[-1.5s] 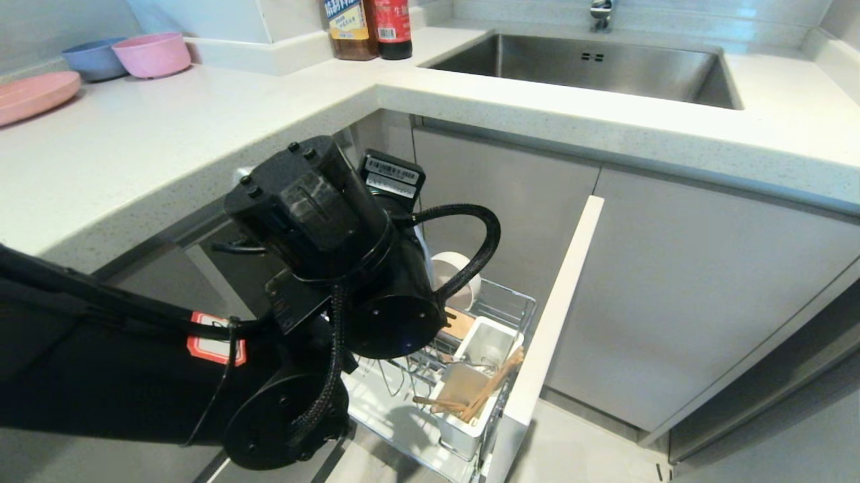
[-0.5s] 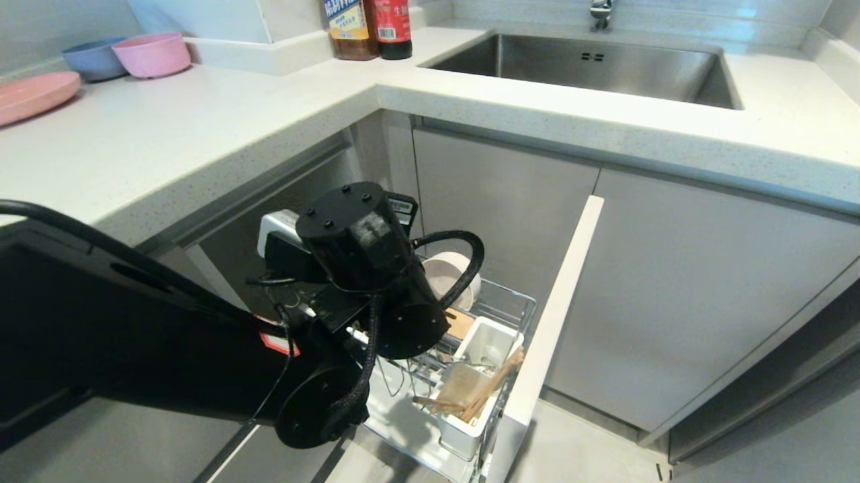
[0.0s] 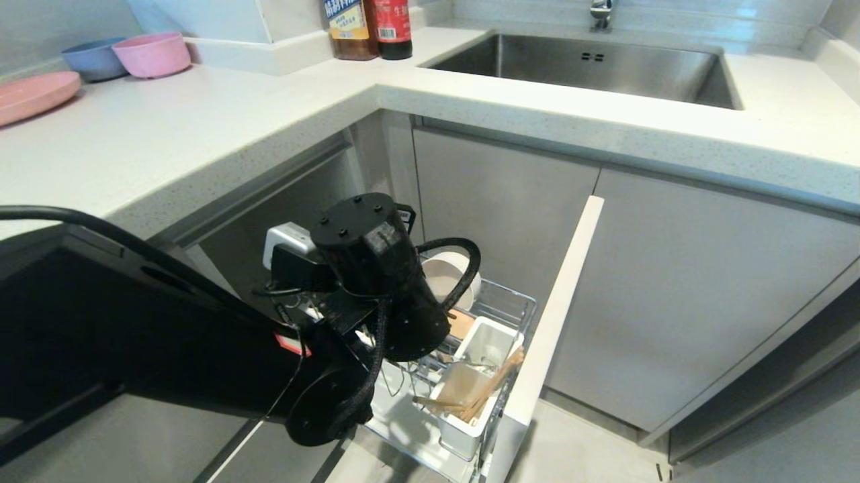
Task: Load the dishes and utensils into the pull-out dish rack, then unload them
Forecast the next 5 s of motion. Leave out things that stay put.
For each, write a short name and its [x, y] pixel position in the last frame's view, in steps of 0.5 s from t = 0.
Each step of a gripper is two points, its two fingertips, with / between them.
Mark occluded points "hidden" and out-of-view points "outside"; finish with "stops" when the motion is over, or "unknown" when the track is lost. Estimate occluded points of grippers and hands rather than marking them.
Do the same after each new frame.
robot's left gripper: [369, 222]/[370, 220] [370, 236]/[371, 234] [376, 247]/[377, 246] [378, 262]/[378, 260] [374, 271]/[380, 256] [364, 287]/[384, 242] [351, 283]/[383, 223] [336, 243]/[341, 235] [302, 186]/[303, 184] [194, 88]/[195, 86] outside

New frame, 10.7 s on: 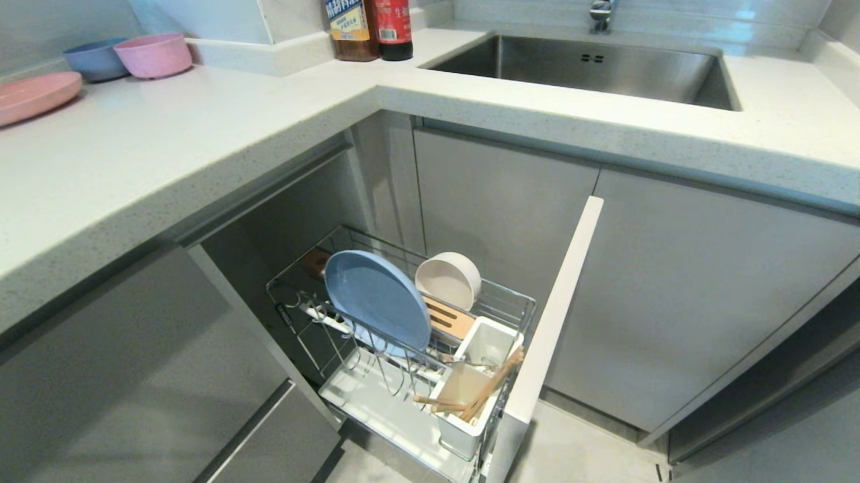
robot's left gripper: outside outside [334, 164]/[335, 163] [417, 256]/[429, 251] [372, 274]/[427, 252] [363, 281]/[424, 252] [364, 304]/[426, 273] [368, 303]/[430, 272] [375, 298]/[420, 275] [393, 287]/[402, 282] [392, 273]/[401, 268]

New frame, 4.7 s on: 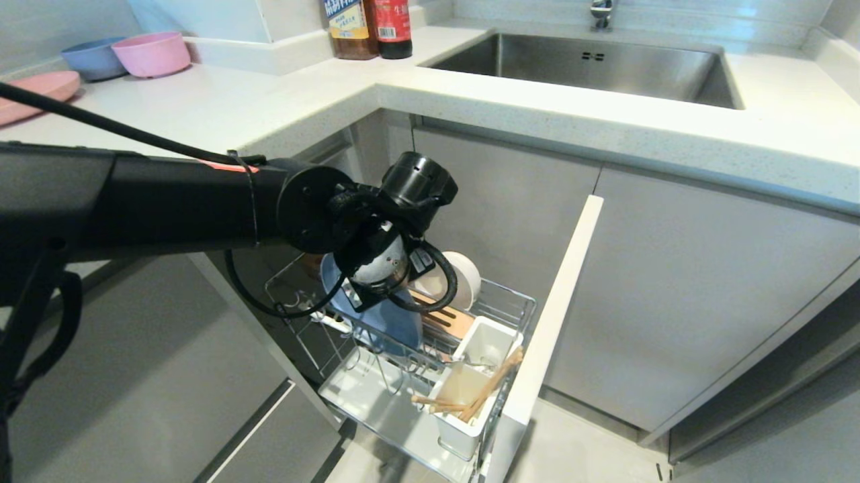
blue plate: [372, 302] [368, 276] [368, 228] [311, 88] [161, 24] [29, 34] [0, 77] [4, 99] [34, 113] [72, 126] [90, 131]
robot's left gripper: [393, 286]/[402, 281] [392, 260]/[401, 255] [394, 216]/[406, 208] [333, 35]/[351, 26] outside outside [6, 68]/[25, 74] [37, 125]/[54, 132] [88, 144]/[103, 150] [138, 170]/[151, 176] [129, 166]/[171, 186]

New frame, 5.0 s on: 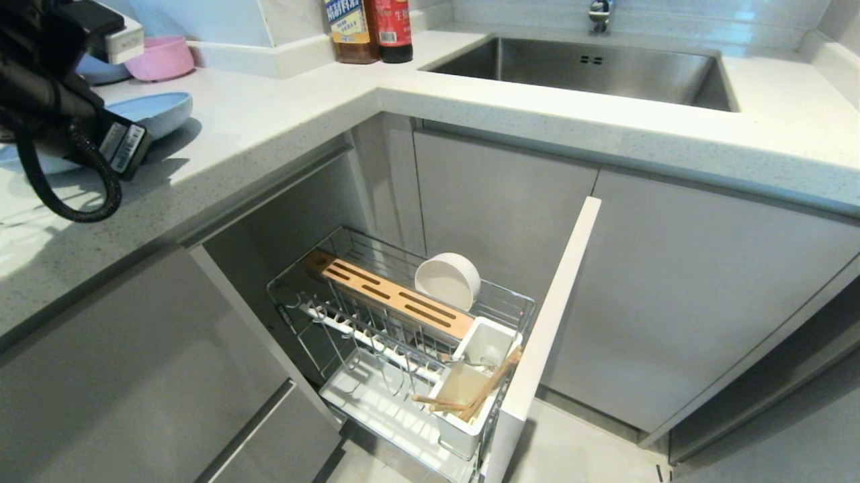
robot's left gripper: [129, 166]/[171, 186] [131, 152]/[195, 179] [112, 119]/[207, 133] [78, 32]/[83, 32] outside [272, 40]/[273, 38] [357, 130]/[358, 128] [388, 191]/[389, 190] [403, 225]/[404, 224] [409, 260]/[435, 241] [417, 274]/[463, 242]

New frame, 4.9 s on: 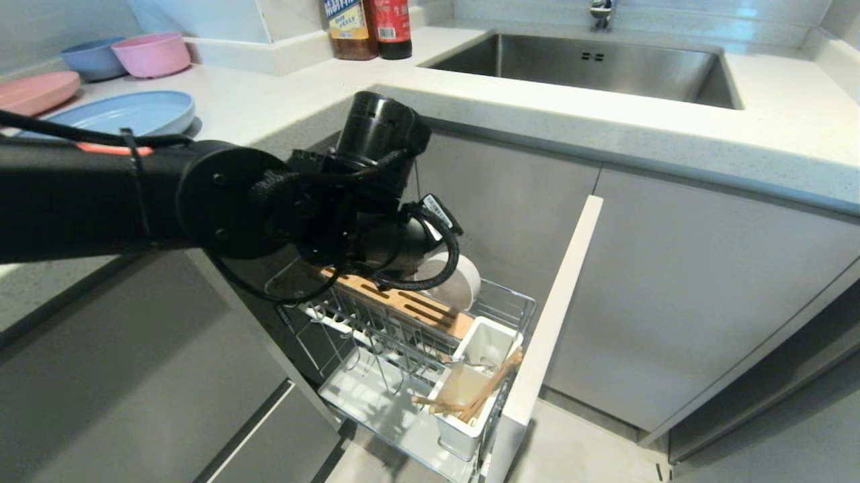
white bowl: [447, 283] [447, 283] [447, 283] [447, 283] [447, 283] [444, 281] [437, 273] [428, 256] [418, 232] [354, 183] [236, 90]
robot's left gripper: [417, 271]/[462, 240] [423, 281]/[472, 247] [428, 280]/[477, 247] [440, 285]/[489, 253] [451, 281]/[479, 264] [465, 273]/[465, 272] [463, 262]/[464, 262] [459, 242]/[460, 241] [459, 210]/[460, 209] [411, 160]/[412, 159] [272, 71]/[274, 70]

